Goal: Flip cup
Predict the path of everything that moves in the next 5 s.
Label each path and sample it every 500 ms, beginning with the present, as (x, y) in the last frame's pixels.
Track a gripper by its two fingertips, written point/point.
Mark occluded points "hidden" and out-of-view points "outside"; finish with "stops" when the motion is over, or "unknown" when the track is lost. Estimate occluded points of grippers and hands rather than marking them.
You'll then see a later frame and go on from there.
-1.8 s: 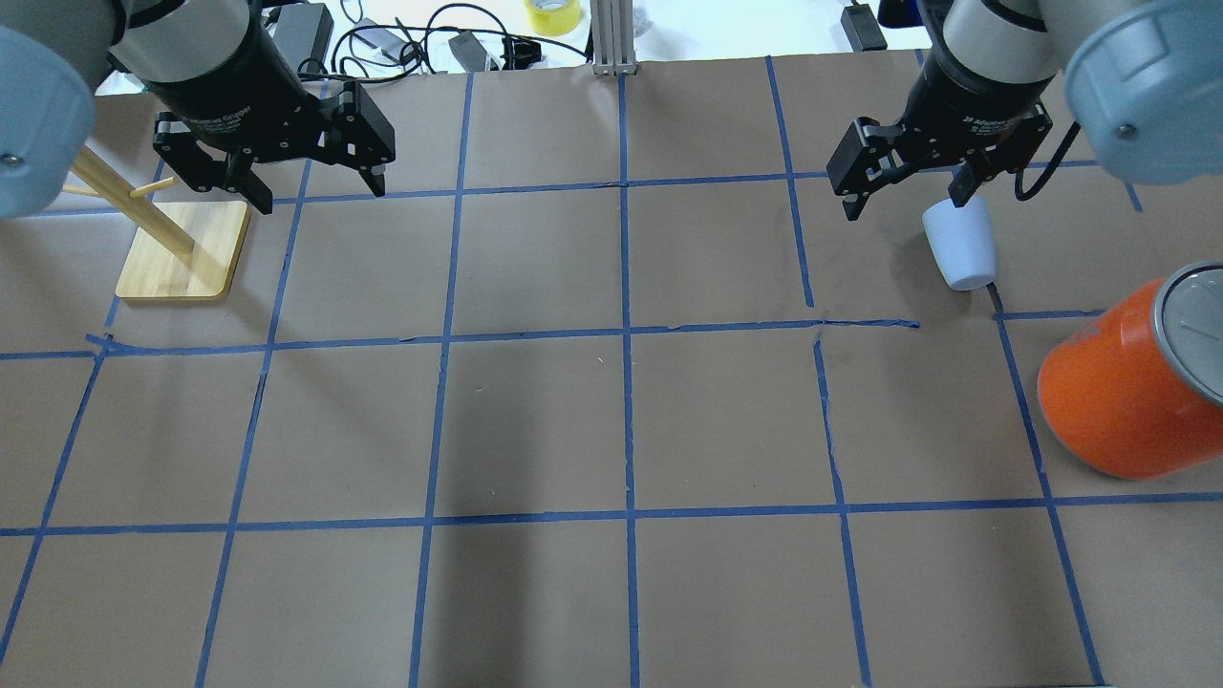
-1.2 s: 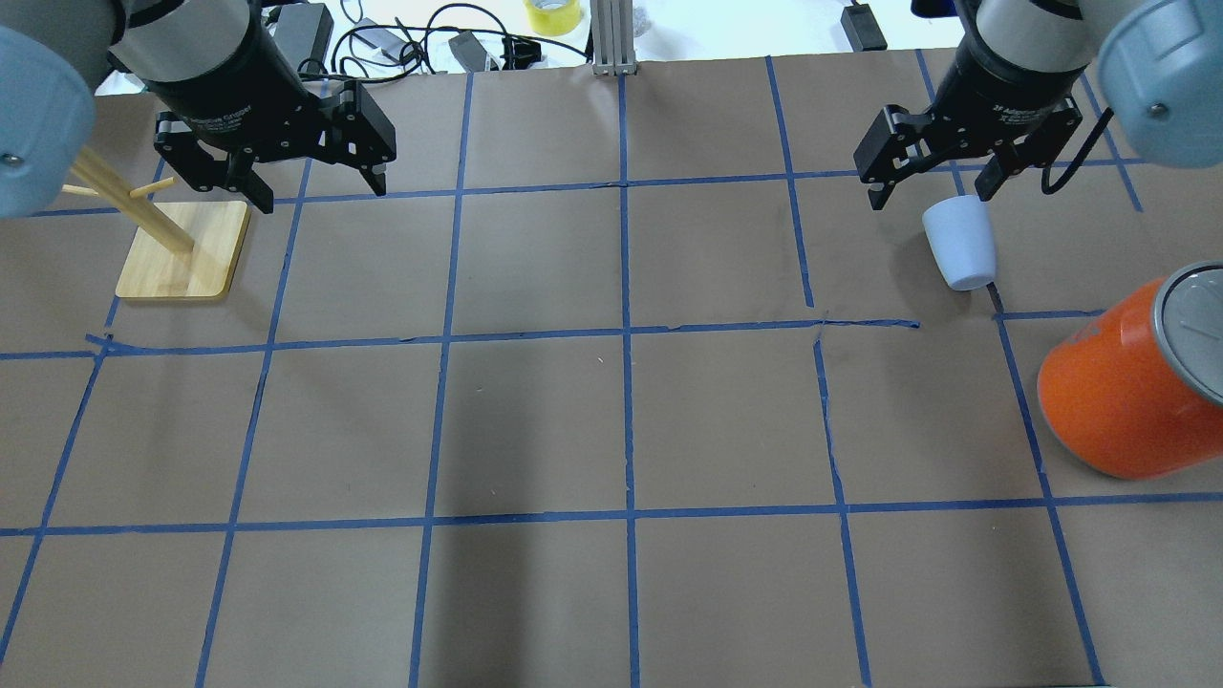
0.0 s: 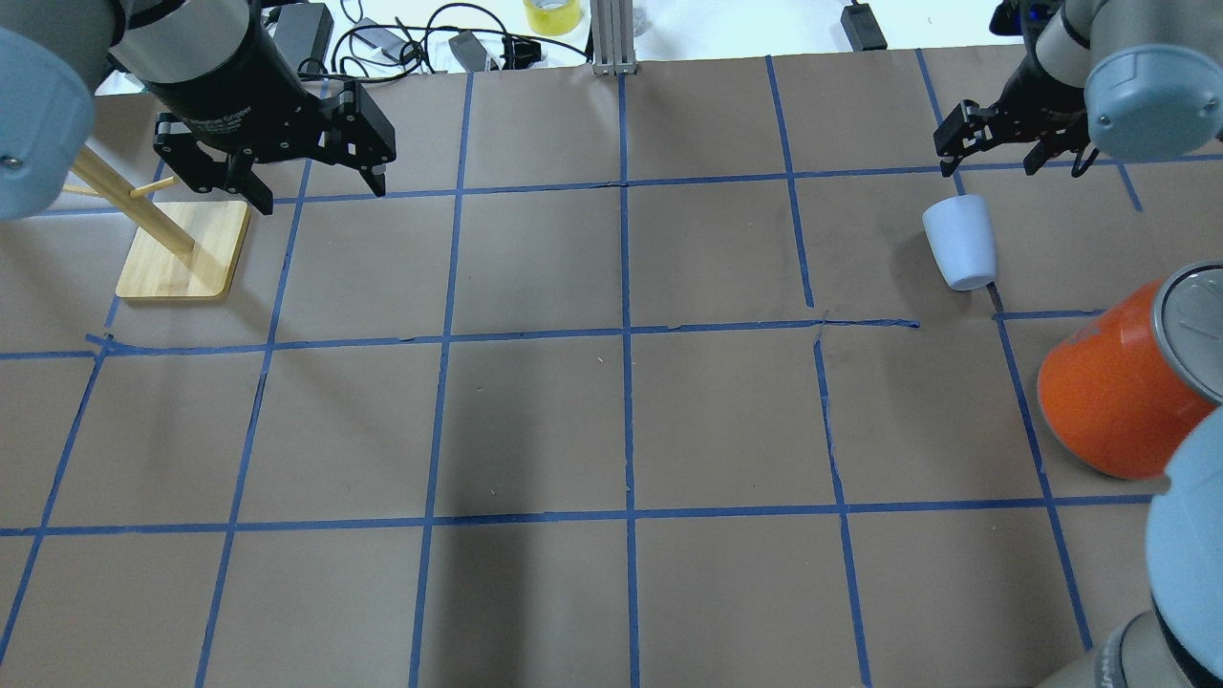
pale blue cup: (961, 243) (961, 243) (962, 244) (965, 247) (965, 248) (965, 248) (967, 248) (969, 247) (950, 228) (858, 214) (744, 218)
robot's right gripper: (948, 170)/(1024, 169) (929, 202)/(997, 198) (923, 217)/(988, 213) (926, 227)/(990, 224) (924, 233)/(986, 228) (925, 233)/(986, 224) (927, 239)/(974, 231) (941, 239)/(961, 235) (927, 222)/(945, 216) (818, 207)/(833, 195) (709, 222)/(717, 205)

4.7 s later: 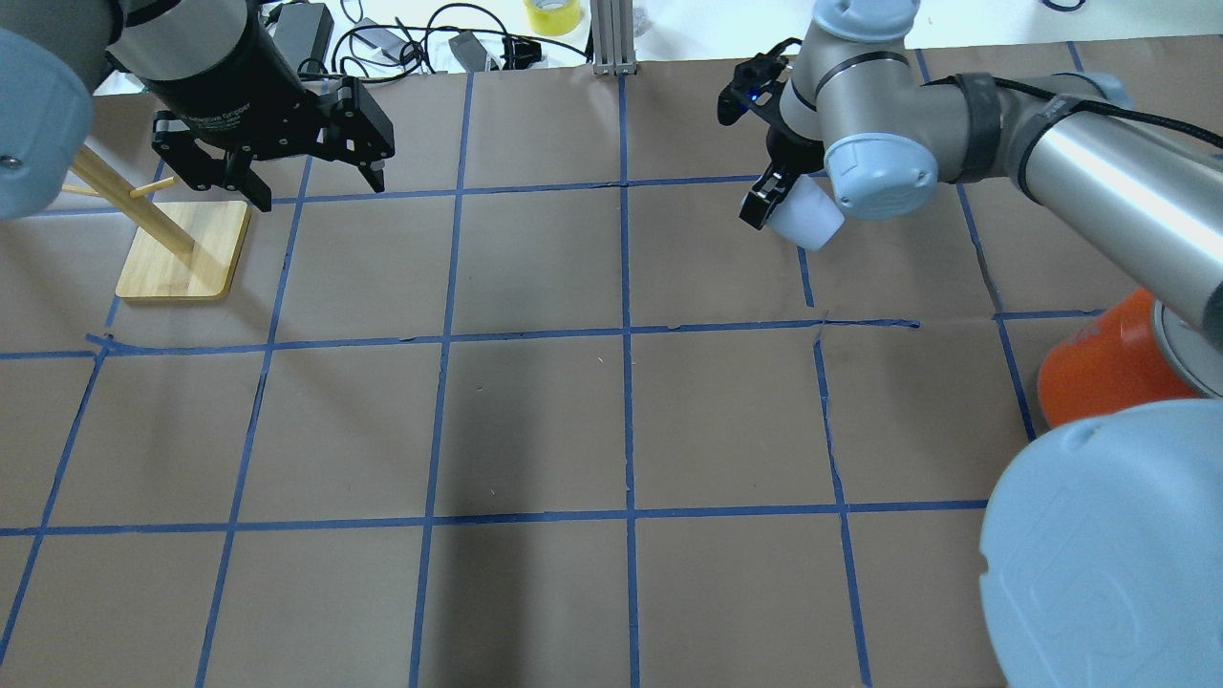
pale blue cup: (804, 212) (698, 222) (631, 257) (597, 282) (590, 296) (585, 307) stops
robot's left gripper: (274, 203)/(376, 184) (273, 202)/(375, 183) (273, 202)/(375, 182) (273, 202)/(375, 183) (273, 202)/(375, 183) (273, 202)/(375, 183) (272, 202)/(374, 182) (282, 204)/(381, 183) (349, 227)/(430, 204) (416, 267)/(484, 245) (501, 279)/(553, 248)
robot's right gripper: (768, 211)/(780, 197) (669, 234)/(674, 215) (597, 273)/(595, 254) (579, 302)/(576, 284) (574, 312)/(573, 293) (568, 329)/(565, 302) (568, 336)/(564, 277) (607, 302)/(610, 240) (758, 220)/(782, 158) (878, 188)/(932, 137) (888, 188)/(979, 165)

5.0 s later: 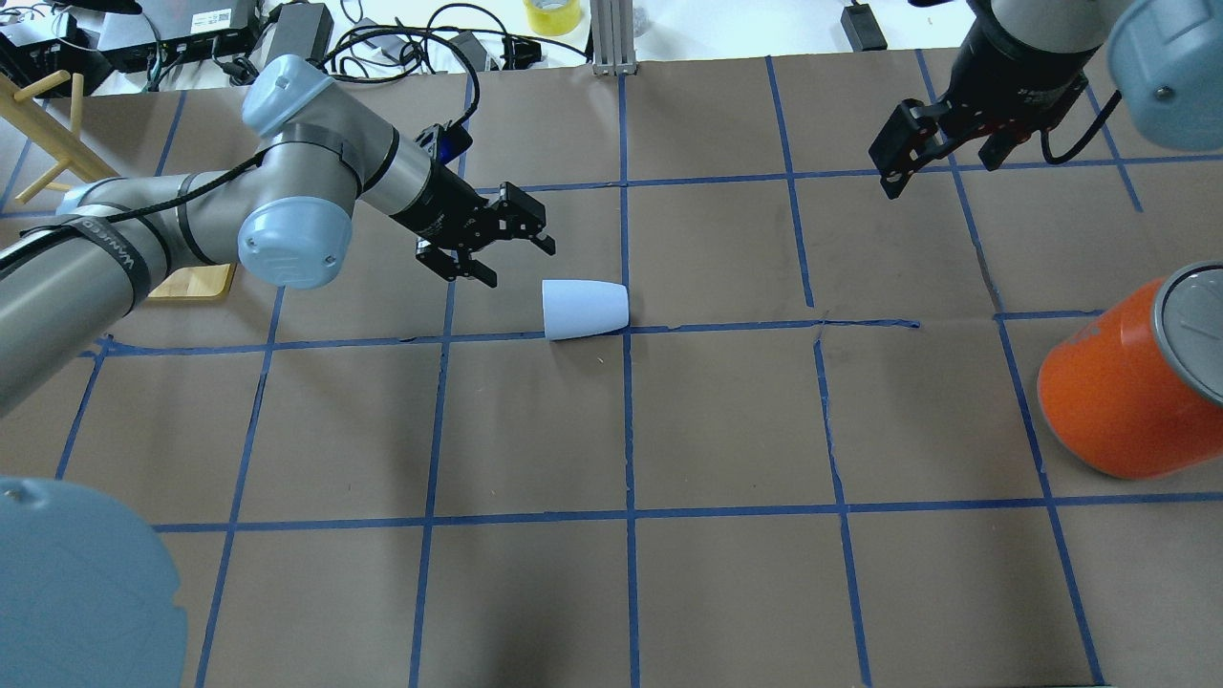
pale blue cup: (585, 310) (585, 310) (585, 310) (575, 273) (563, 225) (505, 189) (409, 199) (364, 215) (350, 227) (353, 236) (363, 239)
robot's left gripper: (500, 279)/(553, 248) (533, 303)/(580, 268) (540, 310)/(581, 280) (572, 294)/(585, 283) (591, 218)/(593, 215) (521, 159)/(525, 157) (427, 191)/(431, 190) (374, 208)/(378, 208) (373, 215)/(377, 215) (377, 226)/(381, 226) (367, 228)/(393, 226)
robot's right gripper: (889, 188)/(979, 164) (841, 174)/(944, 171) (818, 186)/(921, 189) (814, 198)/(916, 200) (815, 215)/(916, 216) (815, 214)/(917, 215) (815, 213)/(917, 214) (816, 212)/(917, 214) (817, 213)/(919, 214) (820, 208)/(922, 209) (820, 194)/(922, 194)

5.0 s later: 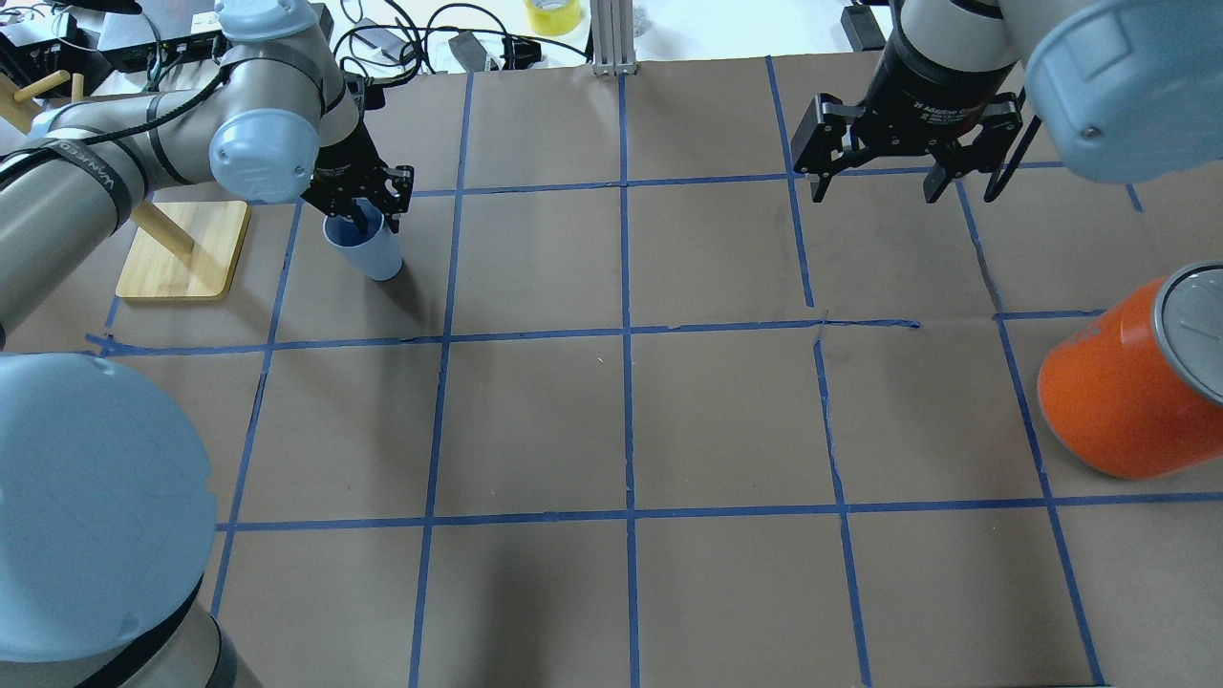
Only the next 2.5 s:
robot's left gripper: (367, 228)/(393, 226) (336, 193)/(407, 187) (334, 167)/(418, 164) (351, 206)/(445, 208) (341, 223)/(438, 225) (336, 228)/(434, 230)
robot's right gripper: (820, 194)/(922, 195) (820, 197)/(921, 194) (831, 192)/(929, 173) (833, 182)/(937, 173) stops

